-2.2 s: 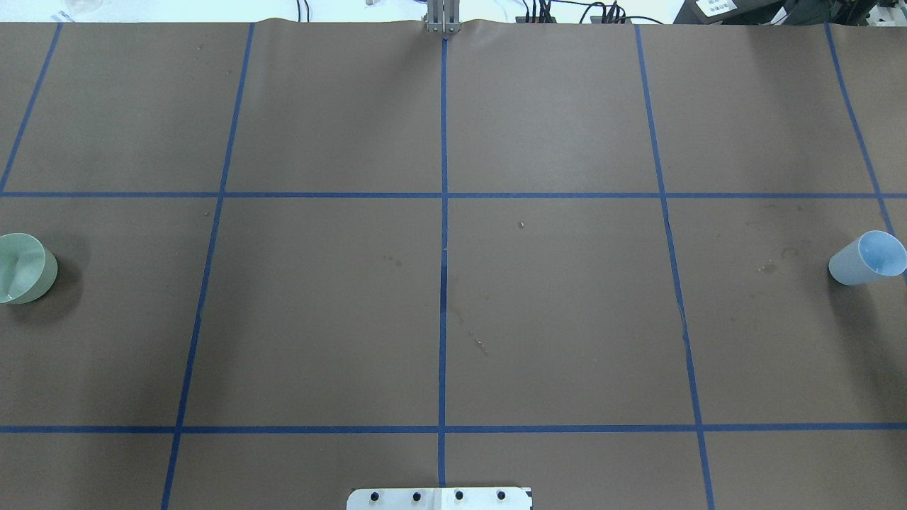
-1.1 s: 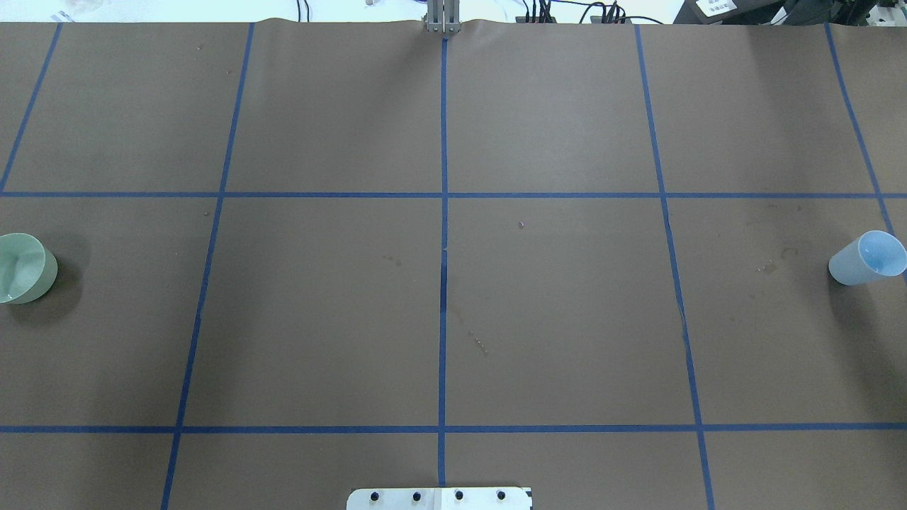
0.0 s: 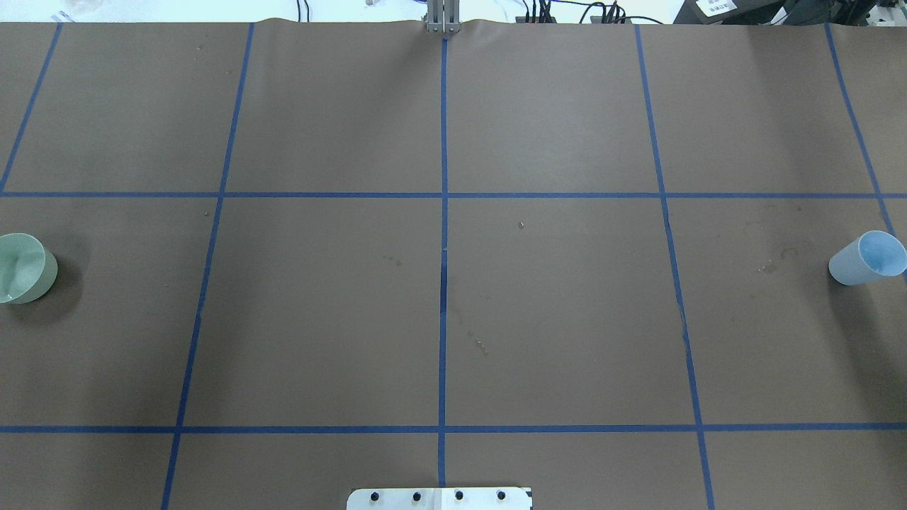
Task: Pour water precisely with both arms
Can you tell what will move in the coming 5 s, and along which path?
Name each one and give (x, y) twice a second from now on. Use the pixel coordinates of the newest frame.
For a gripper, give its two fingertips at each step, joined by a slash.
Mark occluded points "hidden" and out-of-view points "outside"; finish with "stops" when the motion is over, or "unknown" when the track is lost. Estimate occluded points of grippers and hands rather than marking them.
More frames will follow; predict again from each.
pale green bowl: (23, 268) (23, 268) (23, 268) (23, 268) (23, 268) (65, 247) (193, 240) (359, 265) (429, 274) (448, 274) (452, 273)
robot's left gripper: outside outside outside outside/(0, 268) outside (29, 249)/(31, 249) (167, 246)/(169, 245) (339, 281)/(341, 281) (411, 286)/(413, 286) stops

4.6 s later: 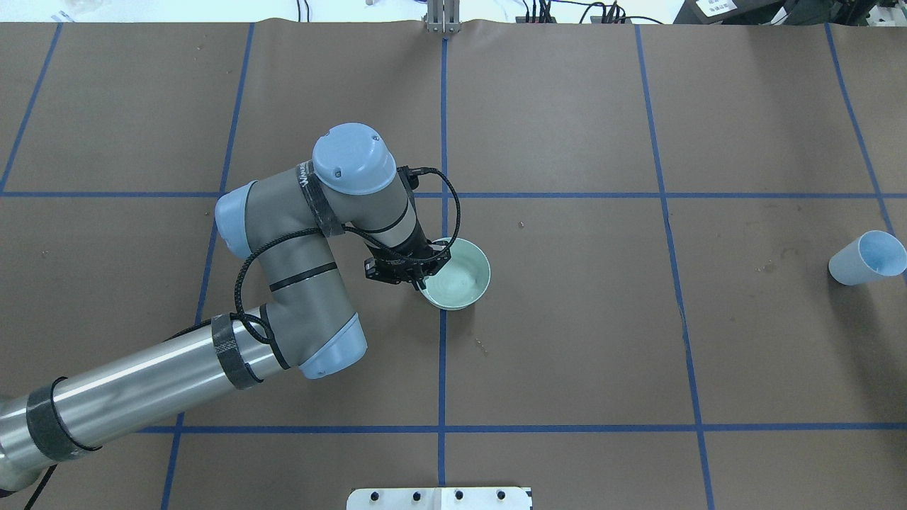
robot's left gripper: (418, 284)/(420, 284) (417, 283)/(419, 283) (401, 270)/(438, 262) (379, 253)/(435, 238) (364, 242)/(420, 226) (354, 235)/(410, 218) (352, 236)/(407, 219) (342, 240)/(398, 223) (337, 242)/(392, 225) stops
robot's right gripper: outside outside outside outside outside outside outside (897, 304)/outside stops

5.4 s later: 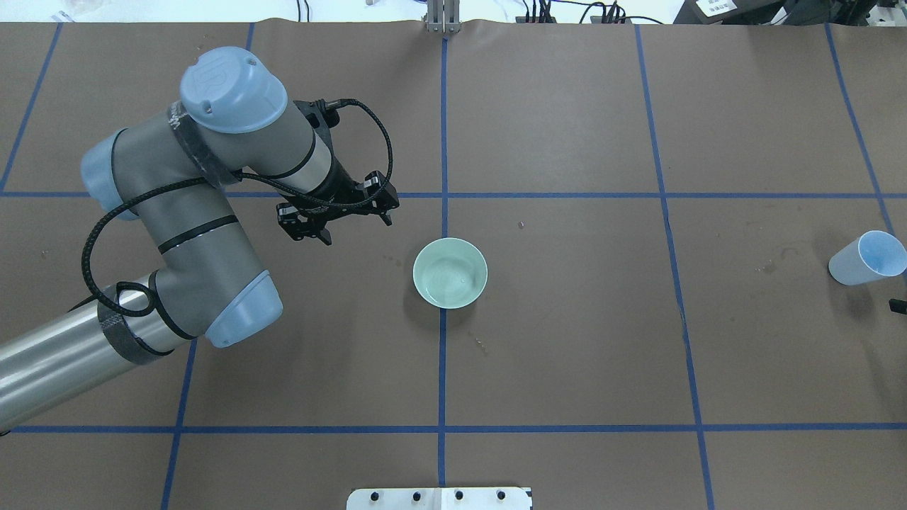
robot's left gripper: (331, 238)/(386, 221) (329, 238)/(384, 221) (327, 238)/(381, 220) (324, 237)/(379, 219) (323, 237)/(378, 219) (320, 237)/(375, 219) (318, 235)/(373, 217) stops
robot's right gripper: (891, 303)/outside (884, 301)/outside (874, 293)/(905, 262) (867, 288)/(898, 258) (858, 287)/(889, 257) (848, 287)/(879, 257) (848, 285)/(879, 256) (848, 282)/(879, 253) (848, 280)/(880, 251) (848, 277)/(879, 249) (847, 272)/(871, 249)

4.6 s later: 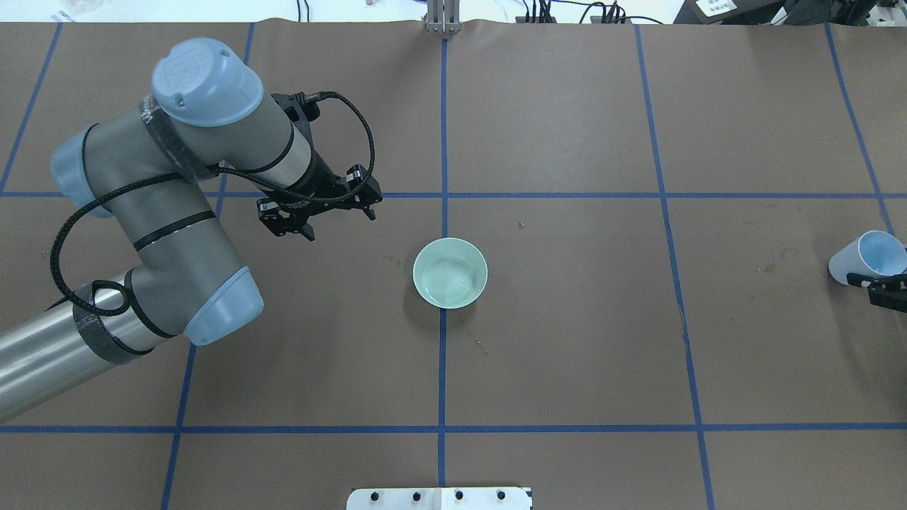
light blue cup: (867, 258) (860, 250) (817, 221) (748, 194) (650, 189) (570, 212) (504, 261) (495, 270) (490, 272) hidden hidden
robot's left gripper: (313, 234)/(369, 216) (312, 234)/(368, 216) (300, 218)/(357, 200) (268, 202)/(325, 191) (231, 187)/(287, 185) (211, 182)/(267, 183) (201, 184)/(257, 184) (191, 187)/(247, 188) (187, 189)/(243, 191) stops
robot's right gripper: (848, 276)/(878, 249) (843, 268)/(867, 245) (810, 239)/(833, 216) (729, 210)/(753, 187) (624, 202)/(653, 179) (531, 243)/(563, 218) (490, 283)/(523, 254) (474, 287)/(503, 256) (478, 290)/(502, 255) (481, 282)/(501, 245) (489, 282)/(505, 242)

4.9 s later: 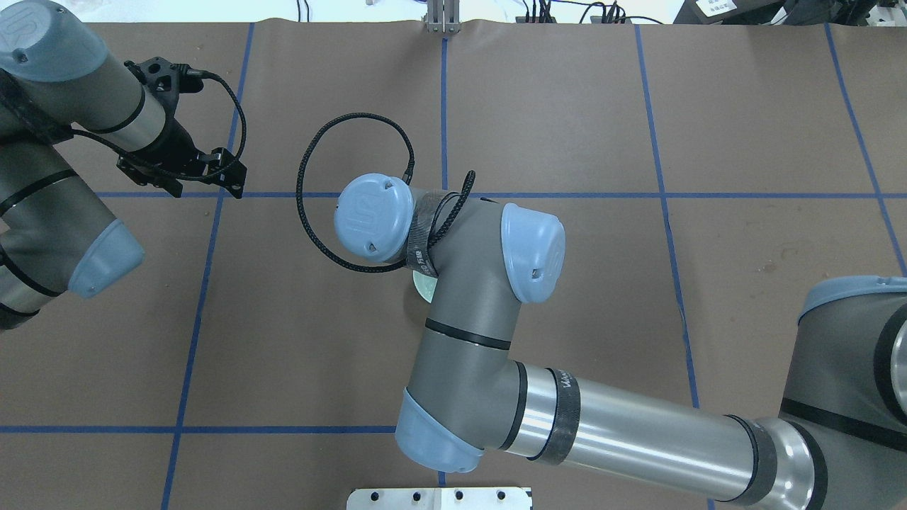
light blue cup: hidden hidden (500, 265) (499, 265) (499, 266) (499, 269) hidden hidden (735, 240) (787, 242) (822, 256)
robot's right gripper: (488, 281)/(505, 241) (494, 286)/(507, 245) (497, 287)/(507, 245) (500, 286)/(507, 243) (494, 287)/(504, 245) (503, 291)/(526, 253) (537, 282)/(571, 254) (620, 259)/(655, 237) (719, 253)/(750, 235) (766, 257)/(796, 240) (802, 268)/(831, 251)

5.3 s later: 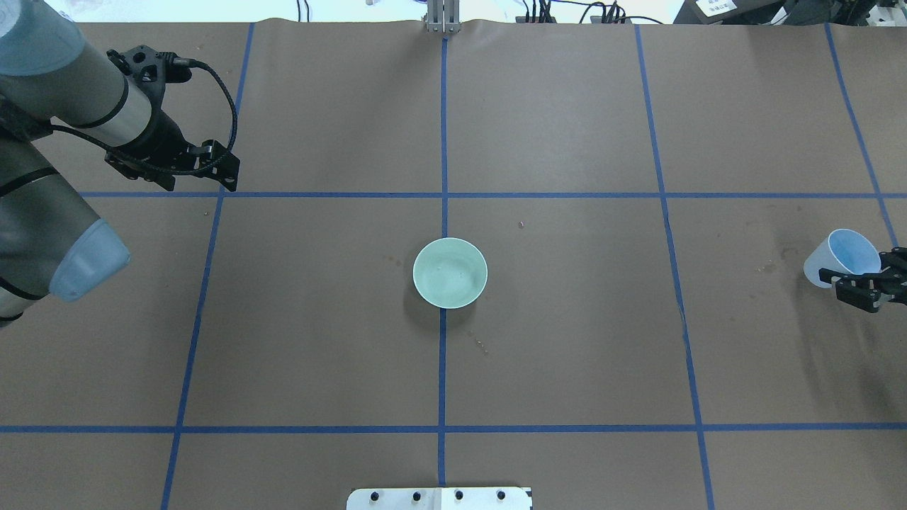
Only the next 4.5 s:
robot's left gripper: (175, 185)/(232, 186) (174, 185)/(232, 186) (174, 185)/(232, 186) (174, 185)/(232, 186) (174, 184)/(232, 185) (174, 183)/(232, 184) (173, 183)/(231, 184) (174, 184)/(231, 185) (171, 188)/(228, 188) (220, 207)/(278, 202)
robot's right gripper: (821, 272)/(850, 255) (829, 274)/(859, 256) (830, 274)/(860, 257) (830, 275)/(860, 258) (830, 278)/(862, 261) (833, 284)/(873, 261) (857, 297)/(897, 274) (897, 326)/outside outside outside

